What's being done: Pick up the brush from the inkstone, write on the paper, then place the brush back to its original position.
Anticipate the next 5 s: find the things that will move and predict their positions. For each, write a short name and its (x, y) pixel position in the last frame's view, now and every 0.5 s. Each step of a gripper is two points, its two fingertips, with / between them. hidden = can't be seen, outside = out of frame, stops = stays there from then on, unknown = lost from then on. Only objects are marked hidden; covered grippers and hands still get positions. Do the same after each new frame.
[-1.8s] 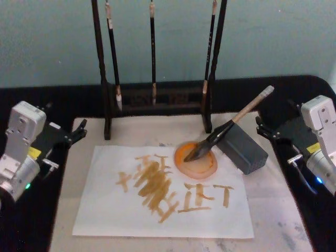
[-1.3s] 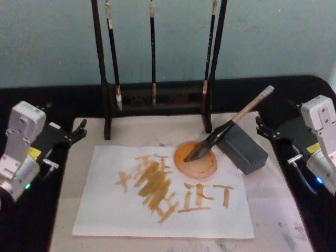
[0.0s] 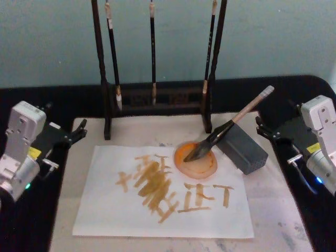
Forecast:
robot's right gripper: (257, 117)/(288, 99) (257, 117)/(288, 99) (257, 118)/(288, 103) (257, 111)/(285, 108) (249, 100)/(272, 106) (246, 93)/(264, 106) (242, 90)/(259, 104) (238, 90)/(254, 104) (237, 91)/(253, 105) (240, 94)/(250, 102) (245, 97)/(248, 100)

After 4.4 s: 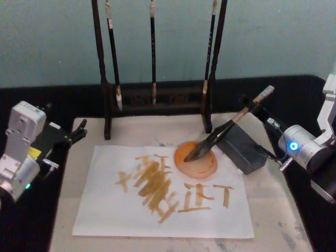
large wooden-handled calligraphy brush: (227, 126) (227, 126) (227, 126) (228, 119) (234, 115) (241, 112) (249, 109) (247, 121) (245, 132) (243, 142) (241, 144)
robot's right gripper: (239, 93)/(251, 102) (244, 97)/(248, 100) (245, 97)/(248, 100) (244, 89)/(247, 92) (245, 70)/(248, 71) (250, 63)/(254, 63) (254, 74)/(259, 73) (251, 93)/(256, 91) (248, 101)/(253, 99) (241, 108)/(247, 105) (239, 110)/(244, 108)

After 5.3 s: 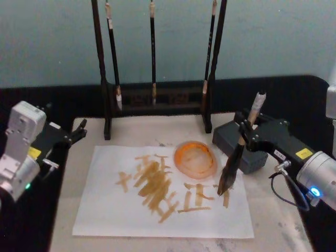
large wooden-handled calligraphy brush: (240, 145) (239, 147) (238, 150) (234, 155) (233, 155) (240, 130) (237, 105) (230, 94) (226, 99) (225, 108) (226, 113)
robot's right gripper: (237, 112)/(243, 109) (236, 113)/(241, 111) (233, 117)/(238, 114) (228, 123)/(232, 119) (227, 122)/(231, 118) (237, 98)/(242, 95) (240, 68)/(245, 66) (239, 54)/(243, 54) (239, 64)/(243, 65) (240, 77)/(243, 79) (239, 86)/(242, 88)

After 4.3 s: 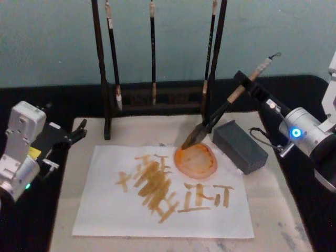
large wooden-handled calligraphy brush: (225, 106) (225, 111) (226, 117) (226, 120) (225, 121) (224, 122) (225, 124) stops
robot's right gripper: (240, 73)/(243, 75) (239, 83)/(242, 85) (242, 89)/(244, 91) (242, 90)/(244, 92) (241, 90)/(244, 92) (239, 88)/(245, 93) (235, 85)/(248, 95) (234, 84)/(249, 97) (235, 86)/(250, 99) (239, 90)/(254, 103) (248, 100)/(264, 112)

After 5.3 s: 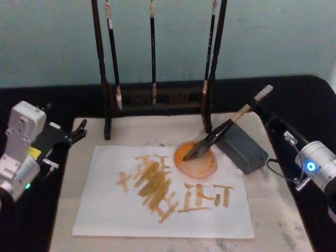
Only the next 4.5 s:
robot's right gripper: (252, 99)/(272, 110) (247, 98)/(275, 101) (239, 113)/(271, 109) stops

